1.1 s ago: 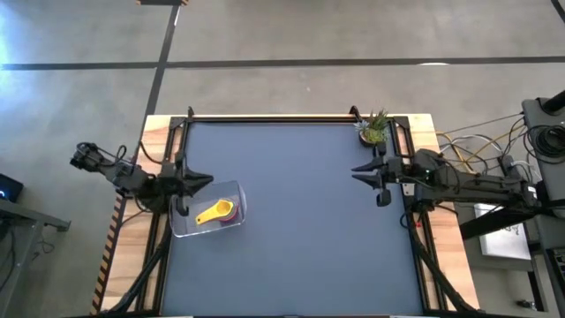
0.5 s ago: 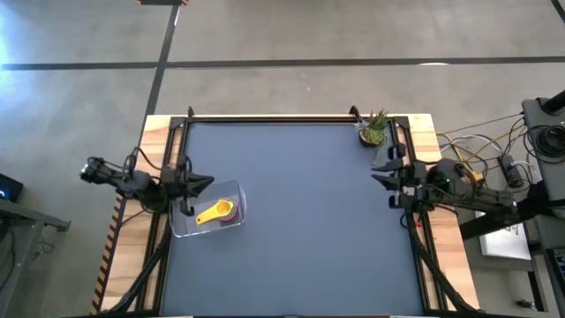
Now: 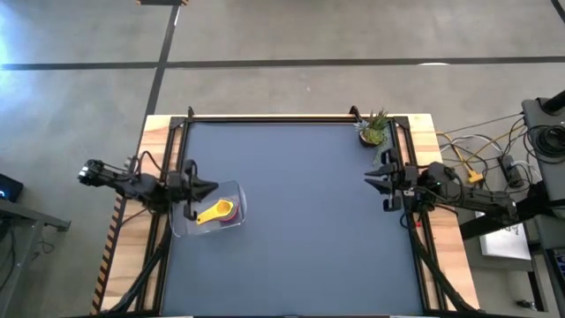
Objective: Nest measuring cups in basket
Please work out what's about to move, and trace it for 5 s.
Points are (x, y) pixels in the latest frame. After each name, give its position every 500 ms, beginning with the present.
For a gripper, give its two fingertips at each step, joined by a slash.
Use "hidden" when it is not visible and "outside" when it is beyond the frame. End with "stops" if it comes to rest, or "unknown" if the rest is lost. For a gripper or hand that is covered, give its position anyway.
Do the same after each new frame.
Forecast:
robot's left gripper: (218, 185)/(218, 185) (218, 188)/(218, 188) (221, 192)/(221, 192) (220, 197)/(220, 197) stops
robot's right gripper: (361, 180)/(361, 177) (362, 180)/(362, 177) (358, 183)/(358, 183) (357, 182)/(357, 182) (358, 167)/(358, 167) stops

